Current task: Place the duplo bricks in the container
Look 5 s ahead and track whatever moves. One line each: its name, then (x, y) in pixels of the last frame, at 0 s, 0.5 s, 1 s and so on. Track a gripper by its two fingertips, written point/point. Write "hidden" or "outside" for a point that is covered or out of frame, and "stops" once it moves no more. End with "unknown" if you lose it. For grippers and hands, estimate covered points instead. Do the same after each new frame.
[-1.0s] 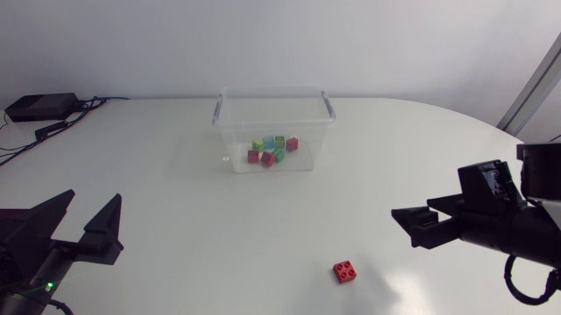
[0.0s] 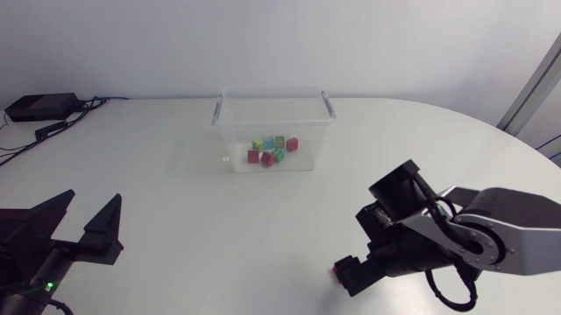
red duplo brick: (345, 271) hidden (343, 273) hidden (352, 164) (341, 133) (318, 110) (312, 107) (304, 137) (304, 150) (305, 151)
robot's right gripper: (336, 280)/(370, 262) (329, 290)/(361, 273) (334, 283)/(352, 274) (340, 263)/(351, 258) (342, 181)/(354, 178) (330, 130)/(343, 128) (309, 113)/(320, 112) (303, 110)/(313, 109) (297, 109)/(327, 106) (329, 67)/(370, 66) (386, 104)/(433, 102)

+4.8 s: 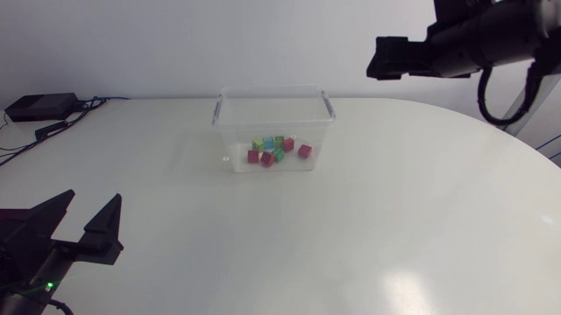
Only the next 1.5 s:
robot's right gripper: (363, 80)/(407, 79) (425, 133)/(475, 131) (440, 180)/(491, 175) (439, 189)/(489, 187)

